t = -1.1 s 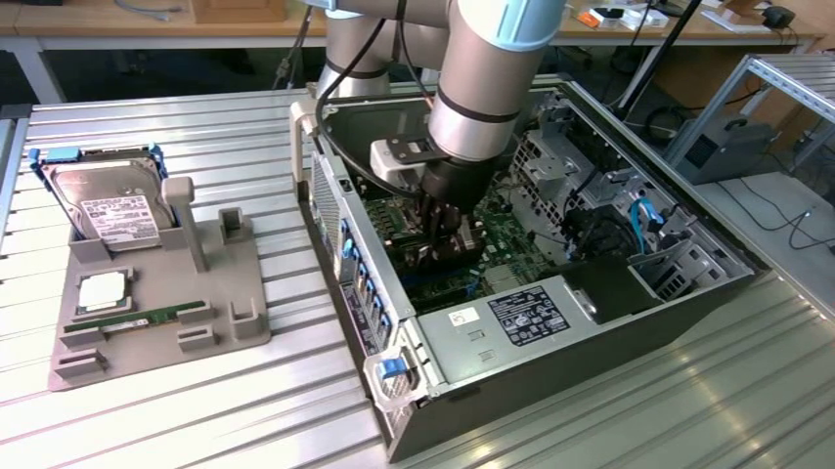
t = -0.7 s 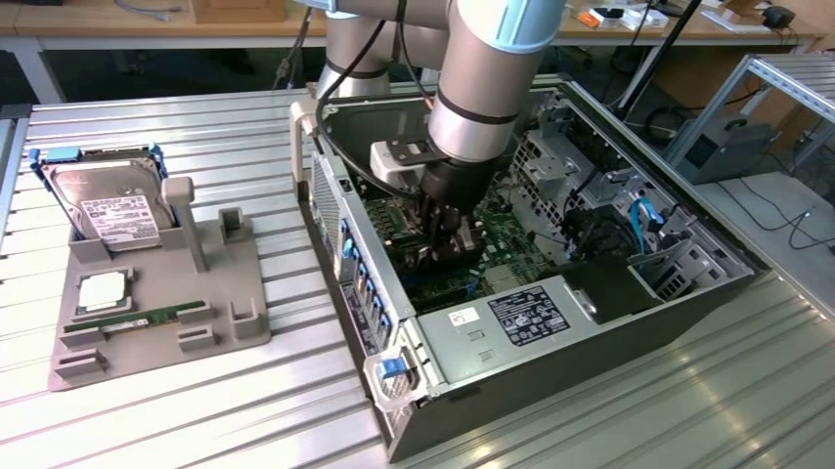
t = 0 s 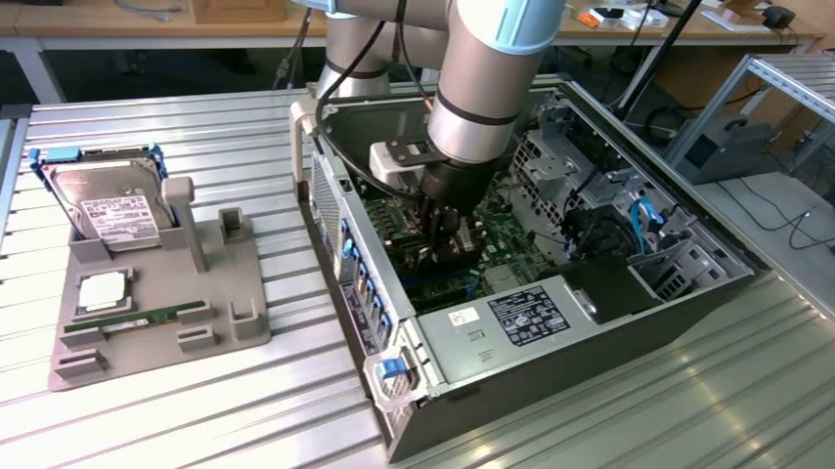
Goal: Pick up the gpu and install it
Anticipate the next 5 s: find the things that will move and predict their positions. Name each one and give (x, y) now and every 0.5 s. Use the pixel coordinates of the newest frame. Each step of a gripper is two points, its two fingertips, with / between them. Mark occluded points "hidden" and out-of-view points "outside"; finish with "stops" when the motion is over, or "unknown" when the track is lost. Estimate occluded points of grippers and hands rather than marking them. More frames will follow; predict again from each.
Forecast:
gripper: (423, 255)/(428, 266) (421, 251)/(430, 270) (424, 241)/(433, 261) (428, 226)/(437, 245) (433, 228)/(435, 232) (450, 227)/(450, 228) (475, 223)/(475, 223) (499, 218)/(499, 218) (523, 213)/(523, 213) (525, 212)/(526, 213) (497, 220)/(497, 220)

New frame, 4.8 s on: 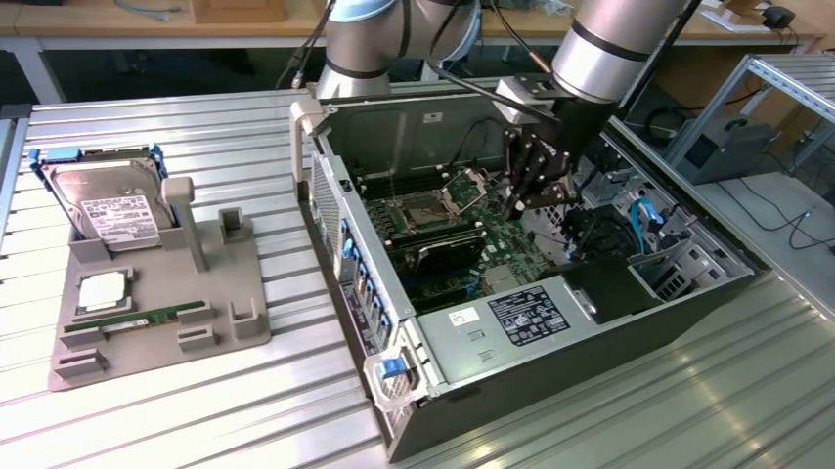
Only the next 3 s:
gripper: (506, 217)/(506, 217) (484, 224)/(484, 224) (467, 227)/(468, 227) (446, 231)/(446, 231) (424, 239)/(424, 239) (418, 242)/(418, 242) (416, 244)/(416, 244)

